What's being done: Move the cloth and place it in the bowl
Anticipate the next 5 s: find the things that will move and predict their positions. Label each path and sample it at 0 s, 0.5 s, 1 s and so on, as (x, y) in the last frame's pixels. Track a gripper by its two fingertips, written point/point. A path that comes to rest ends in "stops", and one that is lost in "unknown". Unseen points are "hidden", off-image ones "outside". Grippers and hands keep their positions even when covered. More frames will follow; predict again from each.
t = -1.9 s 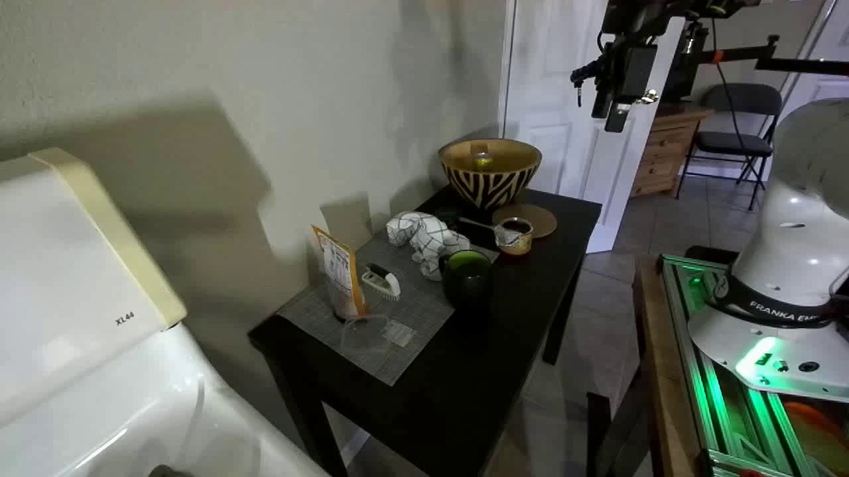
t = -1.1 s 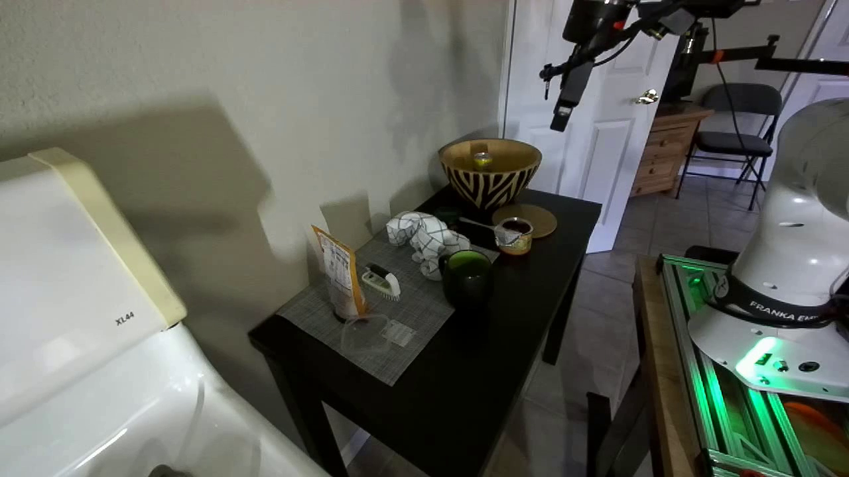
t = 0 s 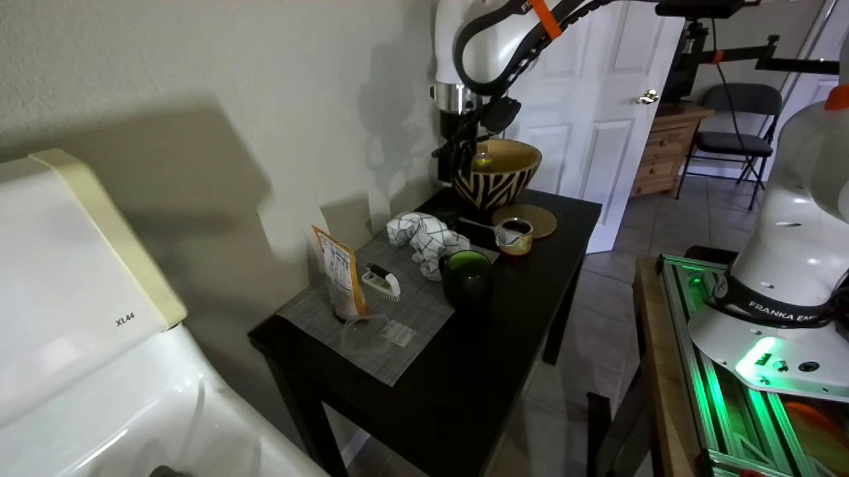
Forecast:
white checkered cloth: (428, 242) (428, 242) (428, 242) (428, 242) (429, 242) (430, 242) (430, 246) (429, 240) (440, 210) (455, 169) (477, 135)
gripper: (466, 177)/(452, 194) (445, 197)/(428, 216) (447, 218)/(428, 238) (443, 217)/(422, 236) (432, 222)/(410, 239) (442, 227)/(421, 245) (439, 250)/(423, 266) (434, 245)/(429, 249) (446, 210)/(442, 213) (459, 168)/(456, 169) (487, 132)/(483, 131)

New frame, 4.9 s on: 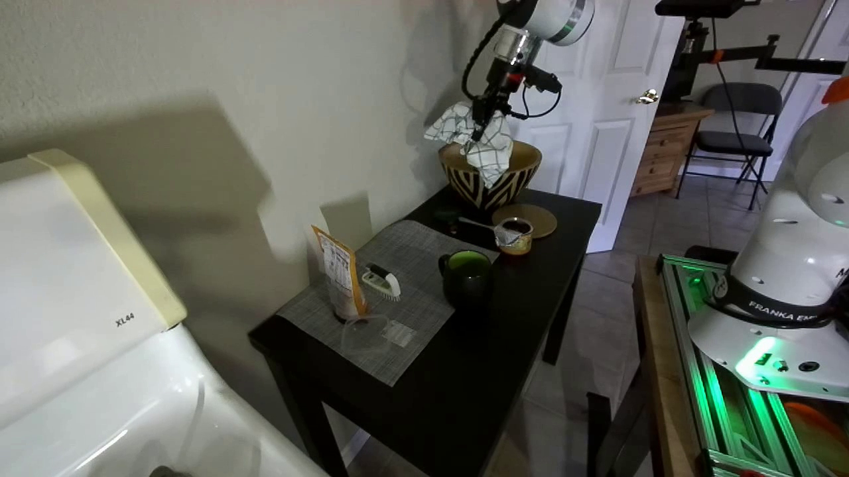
white checkered cloth: (474, 140) (487, 122) (493, 120) (497, 124) (496, 130) (491, 137) (488, 146) (487, 155) stops
gripper: (480, 141)/(477, 141) (495, 117)/(492, 115) (503, 110)/(499, 109) (510, 117)/(507, 117) (502, 129)/(499, 130) (495, 140)/(492, 141) (494, 147)/(492, 148) (496, 165)/(493, 166) (499, 167)/(497, 169) (508, 161)/(506, 162) (514, 151)/(507, 157)

